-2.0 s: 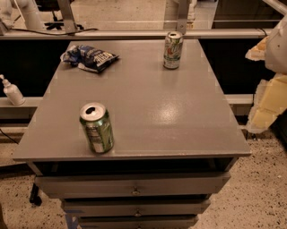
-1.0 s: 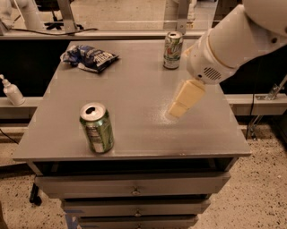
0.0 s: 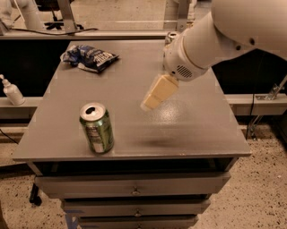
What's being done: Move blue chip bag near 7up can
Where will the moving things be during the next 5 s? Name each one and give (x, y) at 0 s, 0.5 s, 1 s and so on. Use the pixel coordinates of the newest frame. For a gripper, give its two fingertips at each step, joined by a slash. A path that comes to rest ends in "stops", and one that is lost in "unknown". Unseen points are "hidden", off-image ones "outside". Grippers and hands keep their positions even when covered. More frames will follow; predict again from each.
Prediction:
blue chip bag: (89, 58) (89, 58) (89, 58) (89, 58) (89, 58) (89, 58) (89, 58) (86, 59) (87, 59) (94, 60) (101, 62)
robot gripper: (144, 109)/(144, 103) (130, 97)/(130, 92) (115, 85)/(116, 81) (99, 79)/(101, 75) (89, 76)/(91, 71) (80, 73)/(83, 68) (76, 68)/(79, 63) (83, 63)/(85, 58) (88, 60)/(90, 57) (95, 59)/(97, 56) (103, 60)/(105, 57)

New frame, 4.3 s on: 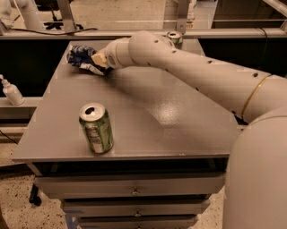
blue chip bag: (92, 60) (99, 62) (113, 68) (132, 76) (157, 81) (180, 83) (197, 83) (199, 80) (198, 77) stops
robot gripper: (93, 58)/(95, 55) (101, 59)/(102, 57) (115, 66)/(117, 63) (135, 74)/(136, 71) (159, 78)/(161, 75) (182, 80)/(184, 77) (200, 81)/(201, 77) (202, 78)/(203, 74) (200, 74)/(201, 71) (198, 73)/(199, 70) (195, 75)/(197, 70)

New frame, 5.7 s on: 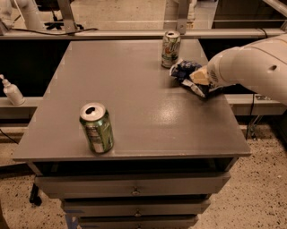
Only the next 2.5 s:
robot gripper: (191, 78)/(193, 72) (186, 83)/(189, 76) (181, 88)/(184, 81) (180, 91)/(182, 84) (185, 90)/(187, 84) (200, 95)/(201, 90)

